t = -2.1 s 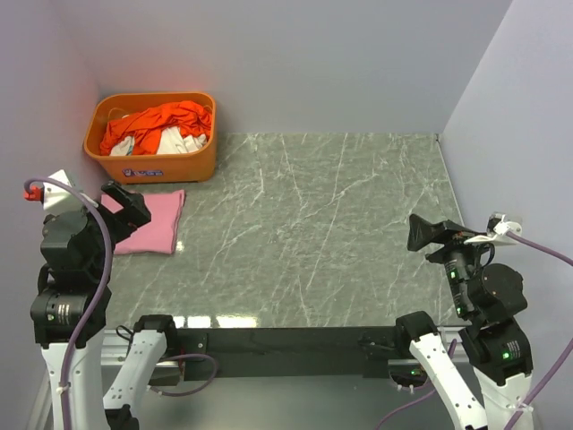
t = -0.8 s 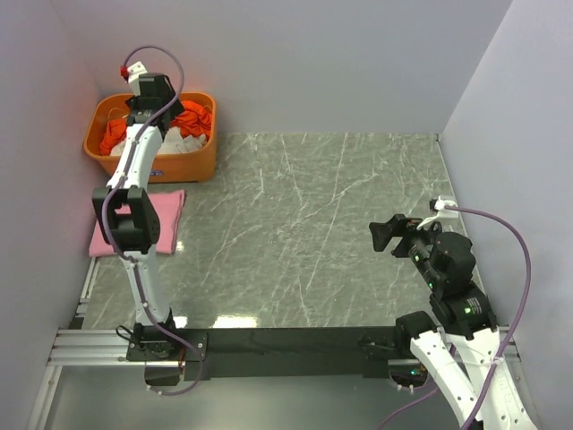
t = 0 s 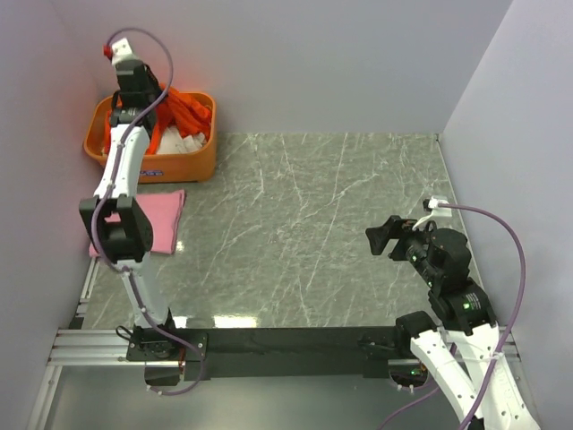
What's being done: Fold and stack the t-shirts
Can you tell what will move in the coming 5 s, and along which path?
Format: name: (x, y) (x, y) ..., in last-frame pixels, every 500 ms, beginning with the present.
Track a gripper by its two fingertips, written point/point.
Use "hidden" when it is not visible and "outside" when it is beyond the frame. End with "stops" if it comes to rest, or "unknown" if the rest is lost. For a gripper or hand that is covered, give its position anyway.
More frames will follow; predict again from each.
orange t-shirt: (159, 116) (280, 143) (318, 245) (318, 247) (318, 247) (318, 247) (320, 245) (328, 240) (325, 243) (309, 235) (303, 233)
robot's left gripper: (157, 88)/(157, 88) (254, 48)/(254, 48) (267, 176)/(290, 172) (276, 245)/(295, 246) (280, 259)/(295, 258) (282, 261)/(293, 261) (268, 248)/(288, 247) (274, 253)/(294, 253) (284, 265)/(284, 265) (245, 196)/(246, 196) (238, 190)/(267, 195)
robot's right gripper: (367, 229)/(393, 229) (376, 220)/(405, 221) (373, 229)/(401, 232) (350, 253)/(370, 256) (337, 273)/(350, 276) (334, 284)/(342, 286) (354, 231)/(354, 231) (391, 194)/(391, 194) (394, 195)/(394, 195) (420, 188)/(420, 188) (399, 212)/(399, 212)

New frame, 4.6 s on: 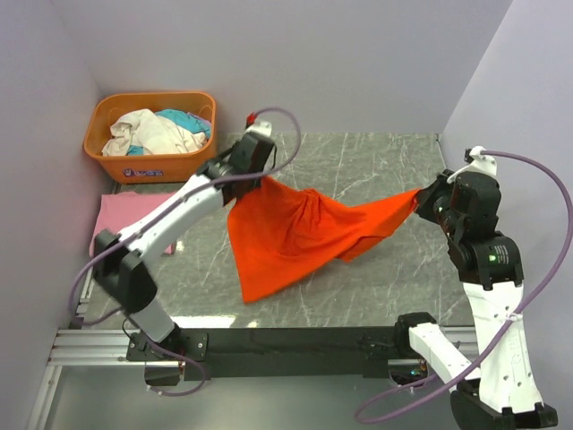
orange t-shirt: (301, 230) (304, 234) (304, 236) (304, 236) (306, 230) (304, 218) (282, 167) (308, 210) (321, 233) (317, 227) (311, 215)
robot's left gripper: (242, 173)/(253, 176) (230, 209)/(259, 211) (233, 282)/(256, 279) (243, 289)/(258, 287) (249, 290)/(249, 290) (224, 213)/(224, 213) (162, 111)/(162, 111) (102, 130)/(102, 130) (191, 135)/(191, 135) (228, 166)/(228, 166) (221, 142)/(221, 142)
robot's right gripper: (418, 192)/(418, 192) (398, 214)/(398, 214) (392, 217)/(392, 217) (391, 218)/(391, 218) (391, 218)/(391, 218) (400, 200)/(400, 200) (441, 137)/(441, 137) (534, 151)/(534, 151) (484, 135)/(484, 135) (420, 158)/(420, 158) (407, 150)/(407, 150)

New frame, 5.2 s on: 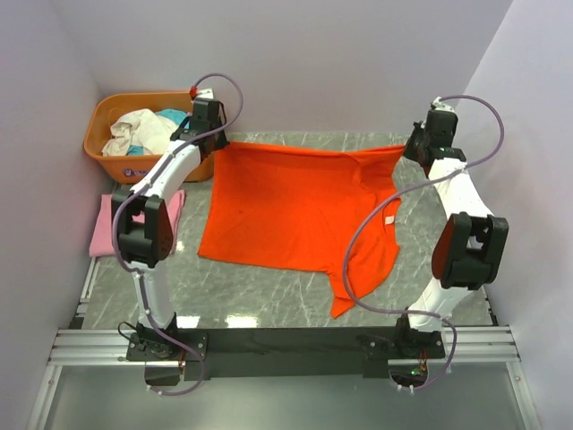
orange t-shirt: (309, 211) (289, 206) (294, 223) (300, 233) (300, 233) (305, 232) (306, 231) (306, 231) (306, 231) (306, 231) (294, 227)
robot's left gripper: (220, 142)/(220, 142) (178, 116)/(178, 116) (198, 228)/(198, 228) (191, 230)/(191, 230) (190, 228)/(190, 228) (192, 224)/(192, 224) (193, 217)/(193, 217) stops
robot's right gripper: (408, 150)/(408, 150) (427, 132)/(427, 132) (356, 237)/(356, 237) (347, 263)/(360, 267) (366, 244)/(371, 246) (373, 221)/(377, 224) (375, 232)/(384, 238) (363, 279)/(373, 284) (359, 282)/(367, 286) (358, 284)/(360, 285) (362, 271)/(362, 271)

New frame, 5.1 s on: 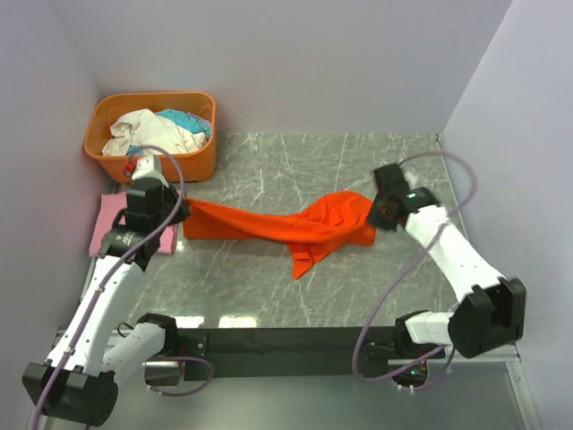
orange t-shirt: (291, 226) (310, 177) (335, 193) (344, 244) (299, 260) (298, 249) (298, 249) (296, 253) (296, 255) stops
robot's left gripper: (186, 202)/(186, 202) (168, 115)/(168, 115) (134, 151)/(134, 151) (184, 138)/(184, 138) (214, 190)/(214, 190) (213, 178)/(213, 178) (209, 180)/(209, 180) (207, 185)/(207, 185) (205, 188)/(205, 188) (204, 194)/(204, 194) (203, 195)/(203, 195)
robot's right gripper: (374, 225)/(374, 225) (452, 118)/(452, 118) outside (517, 85)/(517, 85) (383, 164)/(383, 164) (376, 160)/(376, 160) (384, 172)/(384, 172) (382, 204)/(382, 204) (380, 213)/(380, 213) (375, 229)/(375, 229) (370, 230)/(370, 230)

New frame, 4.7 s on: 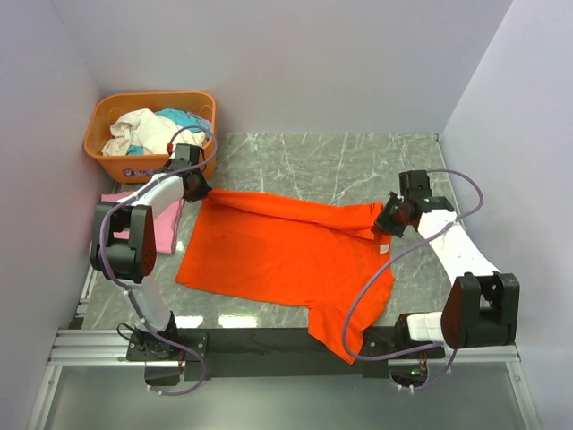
orange t-shirt: (295, 258) (295, 259) (295, 259) (295, 259) (295, 259) (295, 259) (296, 259) (307, 253) (322, 246) stops
robot's left gripper: (204, 196)/(204, 196) (203, 197)/(203, 197) (195, 201)/(211, 194) (207, 197)/(225, 191) (220, 199)/(234, 195) (222, 203)/(235, 199) (222, 203)/(233, 199) (224, 200)/(243, 194) (211, 189)/(235, 182) (178, 206)/(208, 197) (174, 207)/(203, 199)
robot's right gripper: (373, 229)/(373, 229) (367, 244)/(367, 244) (373, 231)/(383, 240) (379, 213)/(385, 219) (380, 204)/(386, 211) (378, 206)/(383, 212) (389, 211)/(389, 211) (402, 206)/(402, 206) (419, 181)/(424, 186) (373, 200)/(380, 202) (365, 227)/(369, 226)

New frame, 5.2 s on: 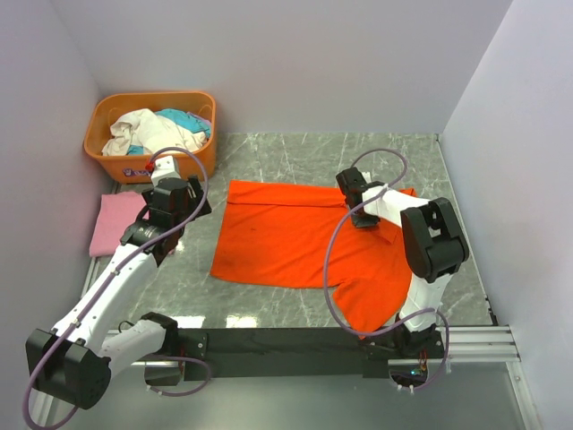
robot's right gripper: (368, 226)/(372, 225) (372, 221)/(372, 221) (378, 201)/(378, 201) (387, 201)/(391, 201) (367, 206)/(372, 205) (366, 210)/(371, 209) (364, 204)/(369, 203) (361, 203)/(367, 201) (364, 203)/(366, 203) (366, 204)/(366, 204) (366, 211)/(366, 211)

